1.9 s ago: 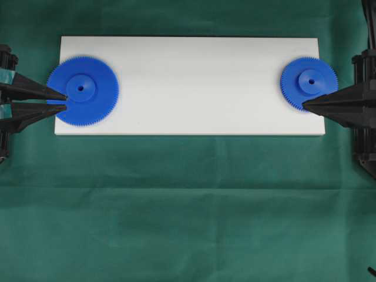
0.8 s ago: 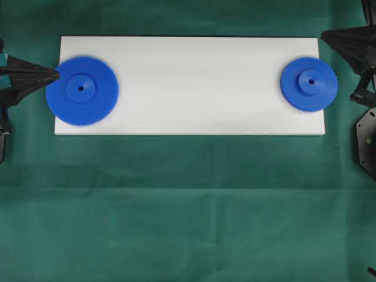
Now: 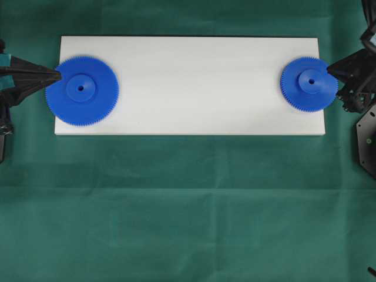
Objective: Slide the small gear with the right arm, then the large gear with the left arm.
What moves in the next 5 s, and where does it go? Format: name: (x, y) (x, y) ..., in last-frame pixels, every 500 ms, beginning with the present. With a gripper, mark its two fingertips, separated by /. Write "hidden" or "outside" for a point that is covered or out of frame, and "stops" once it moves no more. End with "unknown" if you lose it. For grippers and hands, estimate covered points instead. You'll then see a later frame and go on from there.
small blue gear: (309, 84) (309, 84) (309, 84) (309, 84) (306, 83) (304, 82) (266, 82) (173, 81) (132, 95) stops
large blue gear: (82, 90) (82, 90) (82, 90) (82, 90) (82, 90) (82, 90) (82, 90) (82, 90) (68, 93) stops
robot's right gripper: (326, 75)/(338, 63) (314, 85)/(326, 73) (308, 89)/(319, 77) (308, 87)/(320, 75) (307, 89)/(319, 77) (305, 88)/(317, 77) (266, 90)/(276, 77) (176, 90)/(184, 76) (133, 104)/(139, 88) stops

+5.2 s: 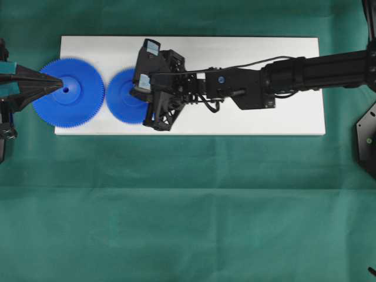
small blue gear: (135, 96) (193, 91) (252, 86) (280, 87) (299, 89) stops
robot's left gripper: (58, 80)/(58, 80) (58, 81)/(58, 81) (58, 85)/(58, 85) (58, 84)/(58, 84) (58, 84)/(58, 84) (58, 84)/(58, 84) (58, 84)/(58, 84) (58, 80)/(58, 80) (52, 71)/(52, 71) (50, 75)/(50, 75) (59, 81)/(59, 81)
robot's right gripper: (136, 104)/(142, 88) (190, 95)/(198, 80) (257, 92)/(267, 80) (301, 96)/(314, 86) (300, 95)/(312, 84) (291, 85)/(302, 74) (294, 64)/(304, 50) (302, 70)/(310, 55) (301, 75)/(309, 60) (297, 78)/(305, 63) (296, 80)/(304, 65)

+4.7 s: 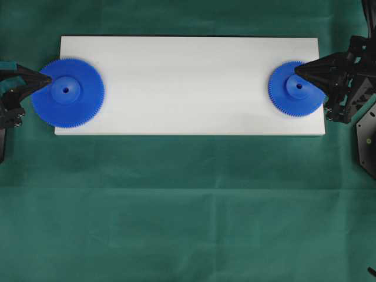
small blue gear: (297, 89) (297, 89) (297, 89) (297, 89) (301, 89) (305, 90) (308, 91) stops
large blue gear: (68, 93) (71, 92) (78, 89) (123, 84) (169, 82) (212, 81) (247, 80) (240, 81) (198, 84) (147, 78) (106, 81)
robot's left gripper: (50, 74)/(50, 74) (68, 85)/(68, 85) (75, 84)/(75, 84) (116, 82)/(116, 82) (200, 77)/(200, 77) (240, 79)/(240, 79) (251, 82)/(251, 82) (248, 83)/(248, 83) (200, 84)/(200, 84) (144, 76)/(144, 76) (101, 80)/(101, 80)
robot's right gripper: (297, 80)/(304, 64) (296, 82)/(304, 67) (301, 87)/(308, 71) (302, 88)/(309, 72) (301, 95)/(307, 79) (301, 96)/(307, 80) (301, 96)/(307, 80) (301, 96)/(307, 80) (304, 99)/(310, 82) stops

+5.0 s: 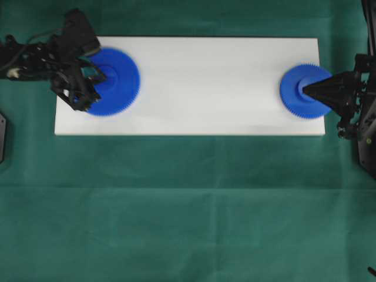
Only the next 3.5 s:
large blue gear: (104, 82) (94, 84) (87, 86) stops
robot's left gripper: (99, 80)/(99, 80) (83, 83)/(83, 83) (84, 78)/(84, 78) (84, 72)/(84, 72) (86, 77)/(86, 77) (91, 95)/(91, 95) (95, 109)/(95, 109) (94, 109)/(94, 109)
robot's right gripper: (305, 100)/(311, 84) (305, 100)/(311, 84) (305, 101)/(311, 85) (305, 101)/(311, 85) (305, 101)/(310, 85) (304, 111)/(307, 93) (303, 119)/(306, 100) (304, 119)/(307, 101)

